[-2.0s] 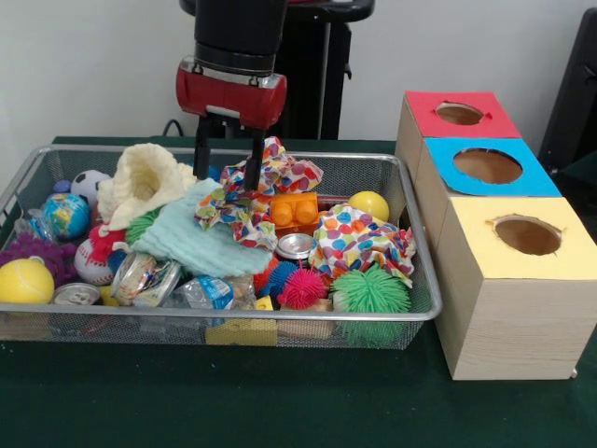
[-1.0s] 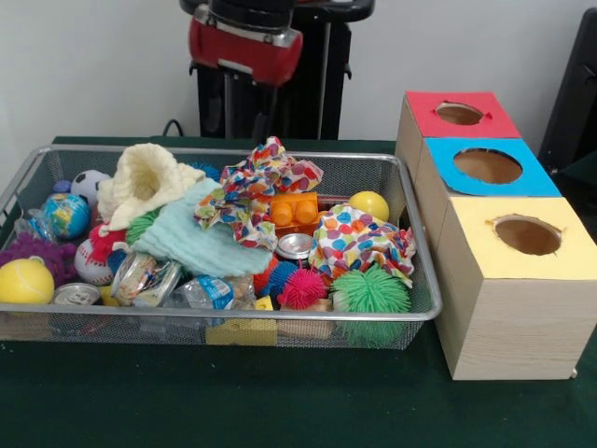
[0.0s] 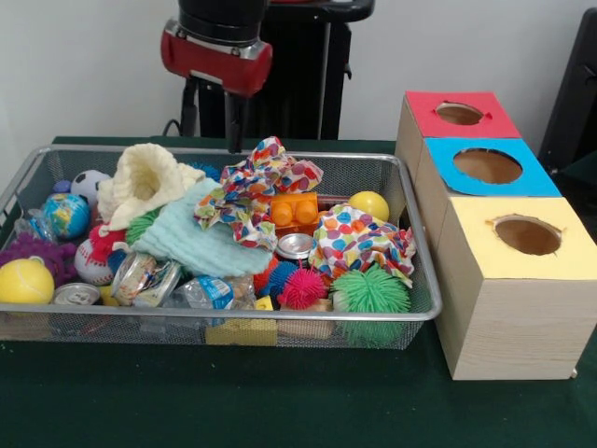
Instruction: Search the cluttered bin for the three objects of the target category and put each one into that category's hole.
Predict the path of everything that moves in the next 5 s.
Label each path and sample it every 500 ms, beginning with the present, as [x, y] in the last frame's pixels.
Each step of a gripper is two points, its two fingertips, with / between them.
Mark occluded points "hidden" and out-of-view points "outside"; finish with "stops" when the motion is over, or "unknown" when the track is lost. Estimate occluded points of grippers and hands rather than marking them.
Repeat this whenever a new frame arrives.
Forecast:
polka-dot crumpled paper: [361, 245] [361, 245] [361, 245] [361, 245] [362, 248] [358, 256] [353, 250] [355, 250] [339, 231] [322, 198] [283, 186]
gripper: [225, 149]/[190, 137] [265, 155]/[230, 145] [326, 171]/[292, 164] [353, 207]/[320, 201] [342, 231]/[311, 224] [338, 255]/[307, 248] [317, 258]/[309, 256] [316, 257]/[316, 257] [309, 217]/[309, 217] [298, 165]/[298, 165] [258, 152]/[258, 152]

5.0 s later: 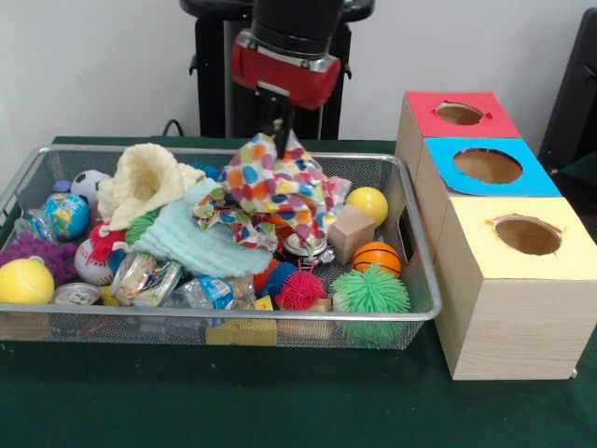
polka-dot crumpled paper: [283, 186] [219, 183] [206, 176] [209, 179] [215, 181] [237, 180] [282, 199] [318, 223] [327, 230] stops
polka-dot crumpled paper: [254, 192] [256, 183] [256, 181] [256, 181] [257, 181] [262, 180] [267, 174] stops
gripper: [258, 152]/[258, 152] [180, 151]/[180, 151] [157, 153]/[157, 153] [164, 161]/[164, 161] [176, 173]/[144, 160] [193, 161]/[162, 148] [255, 125]/[224, 111] [274, 120]/[242, 107] [279, 123]/[246, 110] [292, 159]/[259, 148] [317, 214]/[286, 207]

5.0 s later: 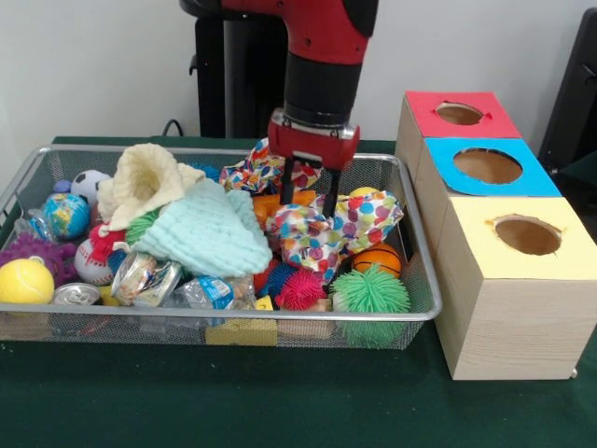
polka-dot crumpled paper: [331, 232] [330, 233] [320, 231] [314, 231] [326, 233] [335, 234] [343, 217] [341, 208] stops
polka-dot crumpled paper: [269, 170] [263, 169] [260, 170] [257, 175] [260, 173] [263, 175] stops
gripper: [318, 215]/[287, 209] [314, 221]/[284, 214] [299, 224]/[269, 216] [296, 237]/[268, 229] [311, 244]/[283, 235] [333, 254]/[305, 246] [351, 220]/[324, 209] [366, 115]/[337, 102] [315, 127]/[285, 113] [274, 154]/[244, 139] [221, 174]/[194, 158]

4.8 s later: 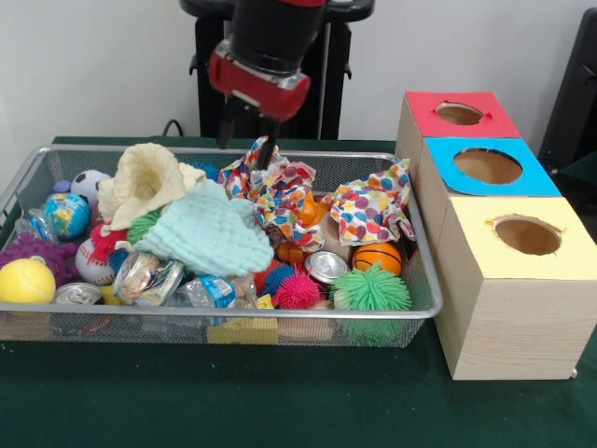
polka-dot crumpled paper: [340, 207] [340, 207] [341, 207] [346, 207] [348, 207] [354, 207] [363, 203] [379, 188] [409, 163] [401, 154] [374, 167]
polka-dot crumpled paper: [264, 172] [267, 172] [271, 174] [272, 174] [279, 176] [287, 179] [298, 180] [271, 159] [267, 162] [264, 162] [257, 162]
light blue cloth: [205, 232] [206, 234] [207, 237] [203, 244] [208, 245] [216, 249] [235, 254] [285, 245] [331, 235] [322, 224] [316, 241]
cream cloth: [145, 184] [145, 184] [143, 191] [141, 205] [149, 209] [163, 209] [188, 213] [229, 204] [283, 199] [268, 196] [258, 207]
green spiky ball: [152, 232] [152, 232] [155, 231] [153, 232] [159, 233] [163, 237] [174, 244] [191, 255] [193, 259] stops
crushed gold can: [148, 280] [148, 280] [149, 279] [131, 279] stops
orange toy brick: [295, 222] [295, 222] [298, 222] [304, 222] [306, 222] [312, 218] hidden hidden hidden hidden [338, 171]
blue spiky ball: [202, 180] [202, 180] [201, 189] hidden hidden [196, 189] [196, 189] [198, 190] [200, 195] stops
blue spiky ball: hidden hidden hidden hidden hidden hidden hidden hidden hidden [357, 166] [315, 207]
crushed plastic bottle: hidden hidden hidden hidden [269, 217] [282, 216] hidden hidden [407, 177] [409, 238] [401, 236]
crushed plastic bottle: [213, 295] [213, 295] [214, 293] [215, 292] [218, 292] [219, 292] [222, 293] [235, 295] stops
gripper: [228, 170]/[200, 154] [205, 194]/[179, 178] [198, 243]/[172, 229] [198, 270]/[178, 262] [204, 263]/[204, 263] [226, 263]/[226, 263] [269, 249]/[269, 249] [325, 212]/[325, 212] [357, 179]/[357, 179] [315, 164]/[315, 164] [298, 181]/[277, 164]

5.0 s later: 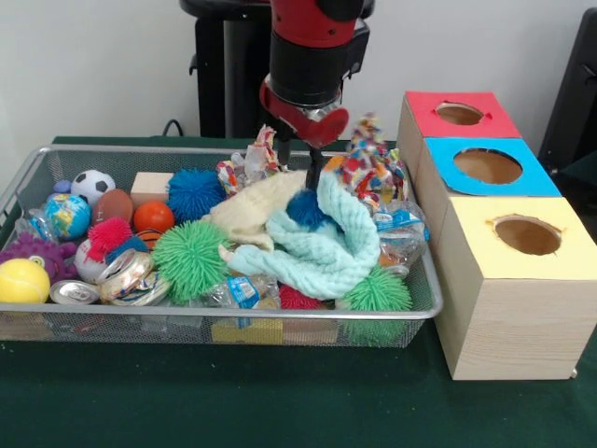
polka-dot crumpled paper: [371, 168] [356, 174] stops
globe ball: [66, 216] [66, 216] [66, 216] [66, 216] [66, 216] [65, 218] [61, 218] [57, 220] [54, 225] stops
white baseball: [96, 261] [96, 261] [96, 261] [96, 261] [96, 261] [95, 262] [94, 263] [91, 267] [100, 266] [98, 265] [109, 263]
multicolored pom-pom toy: [118, 245] [118, 245] [118, 245] [118, 245] [118, 245] [116, 245] [116, 244] [114, 245] [126, 240] [127, 238] [135, 237]
gripper: [301, 180]/[280, 163] [290, 183]/[269, 166] [223, 192]/[202, 175] [146, 191]/[124, 173] [100, 205]/[79, 186] [93, 235]/[72, 217] [80, 236]/[58, 217] [68, 241]/[44, 222] [63, 259]/[38, 243] [57, 273]/[31, 259] [66, 268]/[39, 255]

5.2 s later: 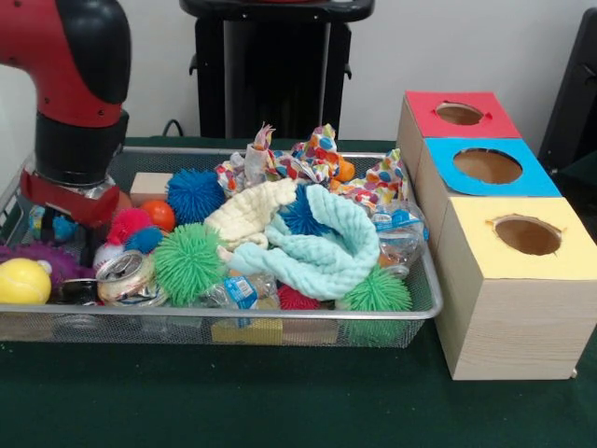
polka-dot crumpled paper: [258, 162] [258, 162] [258, 162] [258, 162] [258, 162] [264, 160] [269, 158] stops
yellow tennis ball: [22, 284] [21, 403] hidden hidden hidden hidden hidden hidden hidden hidden hidden
green spiky ball: [192, 263] [203, 255] [212, 252] [204, 256] [199, 259] [197, 263] [196, 264] stops
purple spiky toy: [40, 268] [41, 282] [42, 274] [38, 273] [36, 263] stops
globe ball: [51, 221] [52, 220] [50, 224] [51, 221] [45, 204] [50, 207] [54, 210] stops
white baseball: [114, 262] [119, 265] [113, 266] [112, 261] [112, 242] [134, 227] [148, 220] [154, 221] [151, 224] stops
crushed gold can: [131, 281] [152, 279] [162, 278] [145, 281] [129, 297] stops
multicolored pom-pom toy: [138, 236] [151, 235] [143, 242] [145, 240] [148, 238] [158, 233] [167, 227] [180, 223] [166, 230] [156, 237] [158, 237]
yellow toy banana: hidden hidden hidden hidden [107, 272] [123, 257] [132, 249] [131, 248] [118, 249] [110, 253] [110, 255]
blue spiky ball: [197, 195] [197, 195] [197, 195] [197, 195] [197, 195] [205, 190] [215, 186] [218, 184] [215, 186] stops
crushed plastic bottle: [238, 295] [244, 295] [251, 297] stops
gripper: [72, 267]/[43, 256] [109, 276]/[74, 266] [145, 289]/[108, 281] [131, 289]/[95, 279] [95, 267]/[70, 252] [122, 244]/[101, 226] [133, 239]/[112, 222] [154, 237]/[129, 222] [163, 201]/[135, 186] [135, 190]/[106, 173] [90, 194]/[63, 177]

